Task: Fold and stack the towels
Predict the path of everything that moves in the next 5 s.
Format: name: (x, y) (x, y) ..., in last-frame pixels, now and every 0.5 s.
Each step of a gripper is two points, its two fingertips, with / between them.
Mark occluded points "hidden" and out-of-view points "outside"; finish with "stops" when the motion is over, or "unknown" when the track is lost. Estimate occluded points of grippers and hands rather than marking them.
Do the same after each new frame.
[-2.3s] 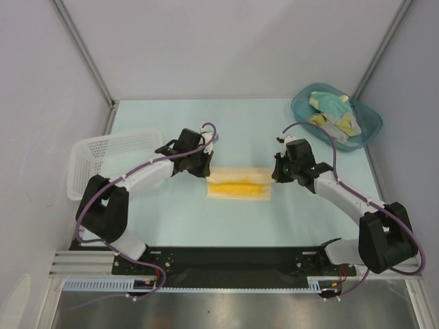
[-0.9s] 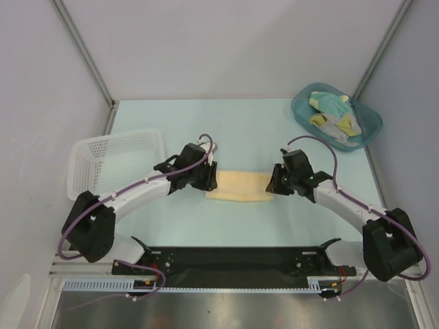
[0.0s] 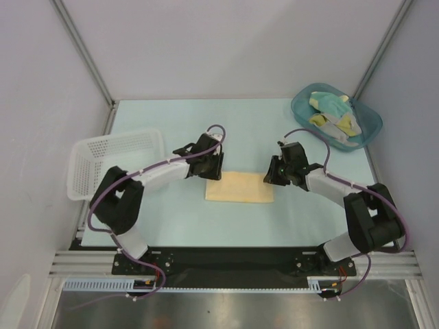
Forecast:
pale orange towel: (239, 186) (239, 186) (239, 186) (236, 185) (228, 183) (202, 173) (164, 161) (152, 158) (141, 163) (131, 171) (124, 172)
robot's left gripper: (213, 176)/(220, 177) (202, 168)/(214, 168) (202, 185)/(214, 186) (214, 187)/(216, 187) (205, 181)/(205, 181) (180, 162)/(180, 162) (143, 152)/(143, 152) (122, 158)/(122, 158) (115, 167)/(115, 167) (108, 173)/(108, 173) (92, 168)/(109, 166)
robot's right gripper: (265, 180)/(268, 181) (267, 179)/(270, 179) (262, 170)/(274, 172) (257, 172)/(274, 174) (258, 169)/(277, 170) (260, 172)/(279, 173) stops

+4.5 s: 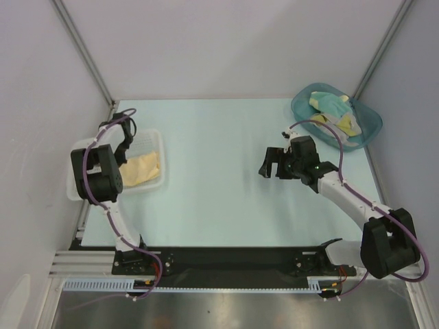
teal and yellow hippo towel: (331, 106) (331, 106) (331, 106) (331, 106) (331, 106) (333, 89) (295, 101) (259, 131) (250, 175) (247, 189) (249, 175)
robot's left gripper: (107, 173)/(107, 173) (92, 167)/(109, 165) (152, 131)/(172, 129) (187, 149)/(207, 153) (193, 149)/(212, 153) (195, 150)/(213, 154) (197, 148)/(214, 152) (197, 148)/(211, 150) (201, 164)/(218, 168) (215, 182)/(228, 183) (227, 188)/(227, 188)
robot's right gripper: (260, 172)/(279, 173) (261, 171)/(281, 172) (281, 120)/(303, 126) (330, 114)/(347, 123) (326, 110)/(340, 115) (335, 89)/(336, 89) (336, 54)/(337, 54) (260, 151)/(263, 151) (260, 184)/(272, 184) (260, 179)/(270, 180) (263, 161)/(263, 161)

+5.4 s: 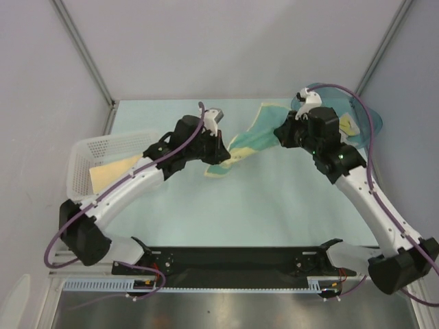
teal and yellow hippo towel: (252, 139) (248, 175) (244, 197) (244, 199) (244, 199) (243, 199) (243, 199) (242, 199) (238, 195) (236, 192) (236, 188)
robot's left gripper: (230, 157)/(230, 157) (211, 205)/(222, 208) (251, 152)/(260, 157) (247, 176)/(255, 180) (245, 169)/(253, 172) (251, 166)/(258, 171) (249, 162)/(255, 168) (254, 169)/(255, 170) (241, 167)/(241, 167) (215, 160)/(215, 160) (216, 158)/(216, 158)
robot's right gripper: (276, 132)/(276, 132) (265, 200)/(272, 200) (283, 174)/(290, 178) (269, 165)/(275, 167) (269, 175)/(269, 175) (258, 173)/(258, 173) (257, 172)/(257, 172) (257, 172)/(257, 172) (269, 159)/(275, 162) (255, 168)/(263, 170) (254, 165)/(254, 165)

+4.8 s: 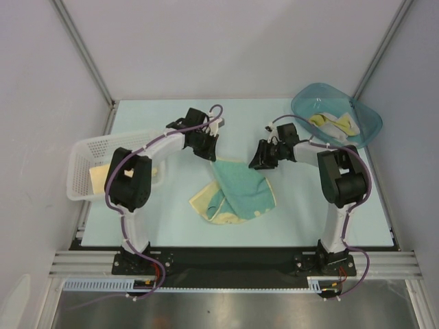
teal and yellow hippo towel: (235, 193) (239, 178) (234, 191) (234, 191) (234, 191) (230, 192) (230, 195) (232, 195) (232, 194) (230, 193) (228, 187)
robot's left gripper: (215, 160)/(215, 160) (220, 147)/(220, 147) (213, 184)/(213, 184) (212, 183)/(212, 183) (214, 183)/(214, 183) (212, 175)/(212, 175) (207, 197)/(207, 197) (212, 187)/(212, 187) (214, 187)/(214, 187) (214, 188)/(214, 188) (220, 161)/(220, 161)
robot's right gripper: (250, 166)/(254, 168) (259, 143)/(259, 143) (258, 181)/(267, 181) (262, 160)/(269, 161) (259, 174)/(260, 174) (251, 176)/(253, 176) (251, 197)/(258, 195) (243, 222)/(249, 217) (238, 229)/(245, 223) (242, 228)/(242, 228) (257, 190)/(257, 190)

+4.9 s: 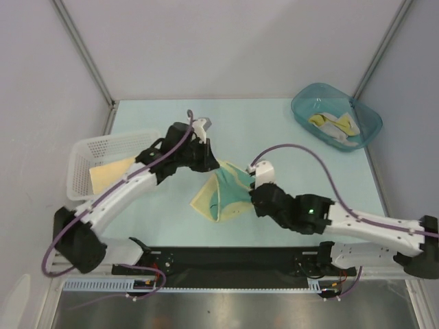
teal and yellow hippo towel: (226, 191) (236, 170) (243, 165) (243, 157) (239, 146) (238, 158) (238, 167) (238, 171) (239, 163) (239, 160) (238, 167)
robot's left gripper: (219, 166)/(219, 166) (225, 145)/(225, 145) (221, 110)/(221, 110) (220, 97)/(220, 97) (217, 99)/(217, 99) (214, 120)/(214, 120) (212, 145)/(212, 145) (213, 168)/(214, 168) (217, 148)/(217, 148) (218, 116)/(218, 116) (214, 149)/(214, 149)
robot's right gripper: (254, 197)/(254, 197) (279, 162)/(279, 162) (291, 111)/(291, 111) (266, 105)/(266, 105) (261, 99)/(261, 99) (266, 128)/(266, 128) (262, 150)/(262, 150) (266, 173)/(266, 173) (269, 157)/(269, 157) (268, 121)/(268, 121) (265, 151)/(265, 151)

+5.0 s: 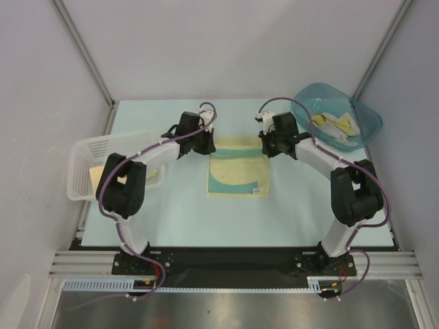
teal and yellow hippo towel: (238, 167) (238, 169) (238, 171) (239, 173) (240, 174) (242, 175) stops
robot's left gripper: (214, 149)/(214, 149) (212, 158)/(212, 158) (213, 169)/(213, 169) (213, 176)/(215, 177) (205, 177)/(214, 179) (206, 185)/(215, 187) (209, 192)/(215, 193) (207, 192)/(214, 192) (208, 191)/(215, 191) stops
robot's right gripper: (265, 151)/(265, 151) (263, 161)/(263, 161) (264, 175)/(264, 175) (265, 182)/(265, 182) (263, 188)/(269, 187) (268, 195)/(274, 196) (274, 190)/(279, 192) (272, 196)/(276, 198) (271, 196)/(274, 197) stops

